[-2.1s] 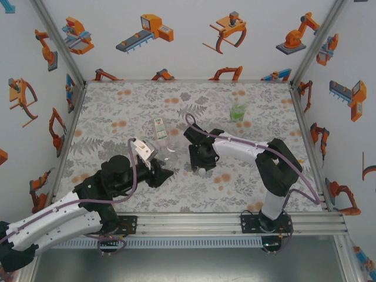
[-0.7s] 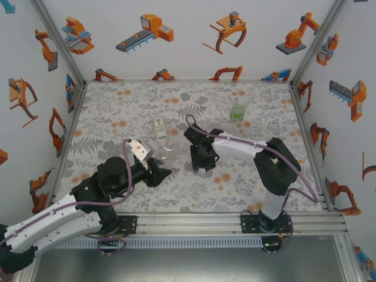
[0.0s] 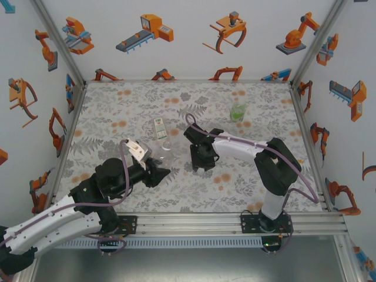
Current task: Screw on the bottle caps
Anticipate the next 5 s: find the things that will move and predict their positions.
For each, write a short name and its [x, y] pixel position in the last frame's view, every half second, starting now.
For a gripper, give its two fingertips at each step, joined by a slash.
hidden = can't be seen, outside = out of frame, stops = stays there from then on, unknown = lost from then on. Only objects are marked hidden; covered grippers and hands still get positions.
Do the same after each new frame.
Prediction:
white and blue bottle cap: [200, 172] [200, 172] [201, 172] [202, 172] [203, 172] [203, 172] hidden hidden [209, 165] [209, 162] [209, 162]
robot's right gripper: [195, 161]/[203, 161] [195, 161]/[203, 160] [194, 161]/[202, 161] [195, 161]/[204, 161] [195, 160]/[205, 160] [196, 162]/[206, 162] [200, 163]/[205, 163] [201, 161]/[205, 162] [214, 159]/[221, 162] [210, 153]/[218, 155] [206, 154]/[214, 155]

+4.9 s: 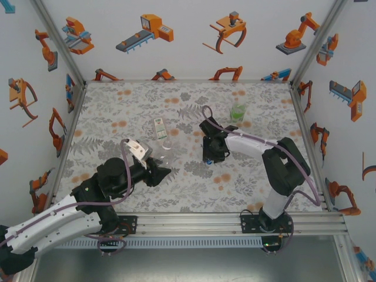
clear plastic bottle: [162, 155] [161, 155] [160, 155] [170, 164] [176, 171] [176, 175] [176, 176] [177, 177] [178, 178] [180, 183] [182, 185]
white and blue bottle cap: [209, 162] [210, 162] [210, 162] hidden hidden [203, 164] [200, 170] [197, 172] [196, 174] [199, 179] [200, 181]
robot's left gripper: [162, 155]/[169, 162] [162, 155]/[168, 162] [160, 155]/[167, 162] [170, 160]/[175, 169] [180, 169]/[182, 180] [181, 171]/[180, 184] [181, 172]/[180, 184] [182, 172]/[181, 184] [183, 174]/[182, 186] [185, 180]/[183, 191] [187, 182]/[185, 193]
robot's right gripper: [206, 152]/[214, 153] [206, 154]/[213, 155] [206, 153]/[212, 153] [204, 148]/[210, 147] [199, 150]/[202, 144] [204, 164]/[202, 155] [199, 172]/[197, 162] [195, 173]/[193, 163] [195, 176]/[193, 167] [197, 184]/[194, 174] [198, 187]/[195, 178]

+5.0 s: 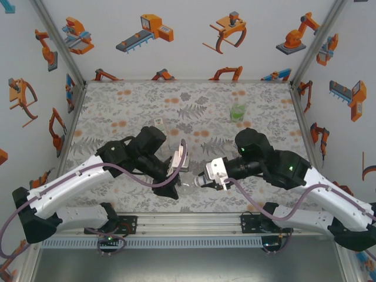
clear plastic bottle: [182, 185] [183, 186] [177, 183] [175, 178] [179, 173] [182, 172] [184, 176] [185, 178] stops
white and blue bottle cap: [200, 181] [201, 182] [196, 180] [192, 174] [195, 168] [199, 166] [201, 170] [203, 172] stops
robot's left gripper: [187, 182]/[185, 193] [189, 184]/[186, 194] [182, 179]/[180, 190] [181, 173]/[179, 185] [181, 170]/[181, 182] [186, 166]/[186, 177] [188, 171]/[187, 183] [191, 175]/[188, 187] stops
robot's right gripper: [198, 187]/[195, 178] [199, 191]/[196, 181] [192, 186]/[190, 176] [190, 162]/[195, 159] [197, 156]/[202, 161] [211, 142]/[218, 140] [205, 176]/[205, 159] [202, 181]/[200, 167] [202, 178]/[200, 168] [206, 181]/[204, 164] [202, 181]/[200, 166]

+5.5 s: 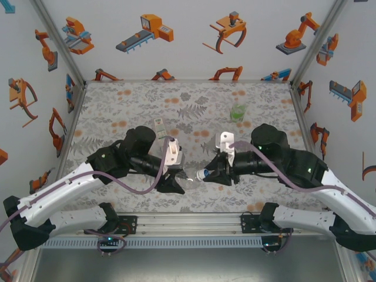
white and blue bottle cap: [203, 174] [201, 167] [203, 166] [205, 170] [206, 171] stops
robot's right gripper: [200, 173]/[200, 164] [203, 153]/[208, 155] [209, 145]/[219, 142] [202, 172]/[204, 155] [204, 176]/[204, 159] [202, 174]/[203, 158] [203, 175]/[204, 159] [202, 174]/[202, 162] [202, 175]/[203, 160] stops

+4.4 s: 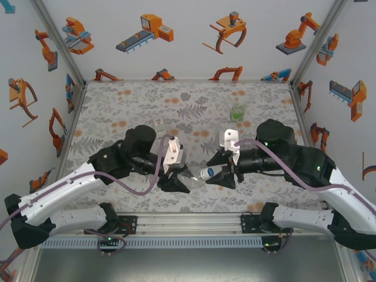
white and blue bottle cap: [207, 173] [207, 173] [206, 174] [205, 175] [204, 175] [202, 171] [199, 167] [200, 166] [203, 169] [205, 175] [205, 177]
robot's left gripper: [196, 175]/[193, 187] [196, 175]/[193, 187] [195, 176]/[191, 188] [194, 177]/[191, 189] [193, 177]/[190, 189] [193, 174]/[191, 187] [188, 170]/[189, 181] [191, 168]/[191, 180] [193, 171]/[192, 183] [194, 178]/[191, 190] [195, 179]/[191, 191]
robot's right gripper: [203, 175]/[203, 160] [201, 175]/[201, 159] [202, 175]/[202, 160] [205, 176]/[205, 160] [202, 175]/[201, 162] [199, 167]/[201, 159] [199, 152]/[205, 154] [196, 148]/[207, 150] [198, 149]/[208, 142] [208, 182]/[206, 162] [201, 182]/[199, 168]

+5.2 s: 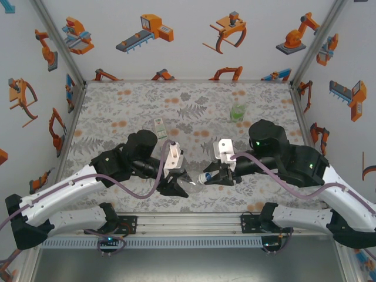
clear plastic bottle: [187, 183] [185, 180] [184, 180] [184, 180] [183, 181] [182, 182] [182, 177] [184, 174] [186, 177] [187, 182] [187, 183]
white and blue bottle cap: [205, 177] [200, 174] [200, 174] [199, 173] [198, 174] [198, 176] [196, 170] [198, 166] [201, 169] [203, 175] [203, 176]
robot's left gripper: [195, 179]/[192, 191] [192, 176]/[190, 188] [189, 175]/[188, 187] [189, 174]/[188, 187] [190, 176]/[188, 188] [190, 178]/[187, 190] [188, 172]/[188, 184] [188, 169]/[189, 180] [192, 173]/[191, 185] [194, 178]/[192, 190] [194, 180]/[192, 192]
robot's right gripper: [201, 179]/[200, 170] [198, 160]/[202, 157] [196, 154]/[204, 157] [202, 162]/[206, 148] [198, 182]/[196, 166] [198, 175]/[197, 171] [198, 158]/[200, 157] [197, 152]/[205, 154] [201, 168]/[204, 154] [204, 180]/[203, 168] [201, 181]/[200, 167]

